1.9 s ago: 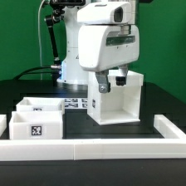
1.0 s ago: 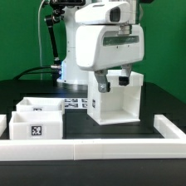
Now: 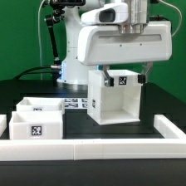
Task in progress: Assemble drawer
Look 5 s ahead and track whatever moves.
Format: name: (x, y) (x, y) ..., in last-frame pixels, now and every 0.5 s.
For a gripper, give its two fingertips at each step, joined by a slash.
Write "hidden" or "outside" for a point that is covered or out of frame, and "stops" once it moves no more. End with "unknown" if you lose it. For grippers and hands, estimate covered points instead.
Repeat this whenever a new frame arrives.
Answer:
white drawer cabinet frame: (115, 97) (115, 97) (115, 97) (115, 97) (115, 97) (115, 97) (112, 97) (112, 97) (113, 102) (114, 107) (118, 109)
gripper: (113, 83)/(140, 81) (119, 66)/(144, 64) (118, 65)/(142, 64) (121, 65)/(145, 64) (122, 74)/(143, 73) (123, 77)/(141, 75) (132, 76)/(133, 76) (132, 76)/(133, 76) (134, 79)/(135, 79) (136, 84)/(138, 84) (144, 88)/(146, 88)

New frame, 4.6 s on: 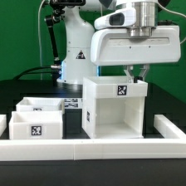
white drawer cabinet frame: (114, 108) (118, 110) (123, 111) (125, 110) (126, 109) (132, 109) (136, 109) (139, 110) (141, 113) (145, 114) (149, 115)
gripper: (137, 85)/(139, 85) (146, 88)/(147, 88) (147, 88)/(149, 88) (150, 89)/(152, 89) (152, 88)/(154, 88) (150, 89)/(152, 88) (150, 88)/(151, 88) (145, 90)/(146, 90) (153, 94)/(154, 94) (157, 96)/(159, 96) (147, 94)/(165, 92)

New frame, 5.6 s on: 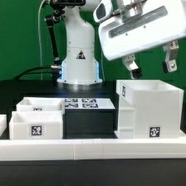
white drawer with knob: (36, 127) (36, 127) (36, 127) (36, 127) (36, 127) (36, 127) (36, 127) (36, 127) (36, 127) (36, 127) (41, 127)
gripper: (140, 77)/(167, 72) (127, 78)/(161, 70) (120, 79)/(155, 71) (75, 79)/(106, 73) (54, 87)/(85, 81) (47, 96)/(76, 94) (36, 106)/(66, 104) (41, 112)/(70, 110) (44, 122)/(73, 120) (45, 128)/(74, 126) (54, 128)/(67, 127)

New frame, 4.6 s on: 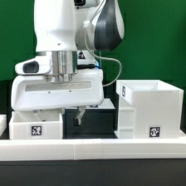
white drawer with knob: (36, 127) (42, 127) (48, 127) (54, 125) (60, 122) (66, 120) (71, 121) (77, 122) (80, 124) (84, 125) (88, 125)
gripper: (45, 129)/(73, 126) (58, 128)/(63, 127) (67, 127)/(68, 127) (71, 118)/(73, 118) (71, 118)/(73, 118) (72, 119)/(73, 118) (72, 119)/(73, 118) (71, 119)/(71, 118) (74, 119)/(74, 119) (69, 120)/(69, 119) (77, 121)/(77, 120)

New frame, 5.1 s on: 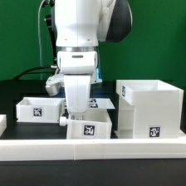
white drawer with knob: (89, 126) (90, 126) (91, 127) (93, 128) (98, 129) (104, 130) (108, 131) (109, 131) (112, 131) (116, 131) (118, 131)
gripper: (78, 122)/(78, 121) (77, 123)/(77, 122) (76, 125)/(76, 125) (78, 126)/(78, 125) (85, 126)/(85, 125) (86, 126)/(86, 125) (93, 127)/(92, 127) (94, 128)/(93, 127) (98, 128)/(97, 127) (101, 128)/(101, 127) (103, 128)/(103, 127)

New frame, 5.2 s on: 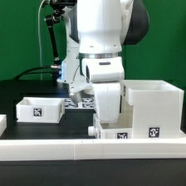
white drawer with knob: (118, 132) (118, 132) (118, 132) (118, 132) (118, 132) (118, 132) (118, 132) (118, 132) (123, 132) (126, 132) (130, 132)
gripper: (104, 130)/(101, 124) (107, 126)/(103, 116) (97, 109)/(93, 100) (88, 113)/(84, 102) (77, 123)/(71, 113) (85, 132)/(80, 120) (85, 132)/(81, 120) (92, 134)/(90, 121) (101, 135)/(98, 122) (104, 135)/(99, 123) (107, 135)/(101, 124)

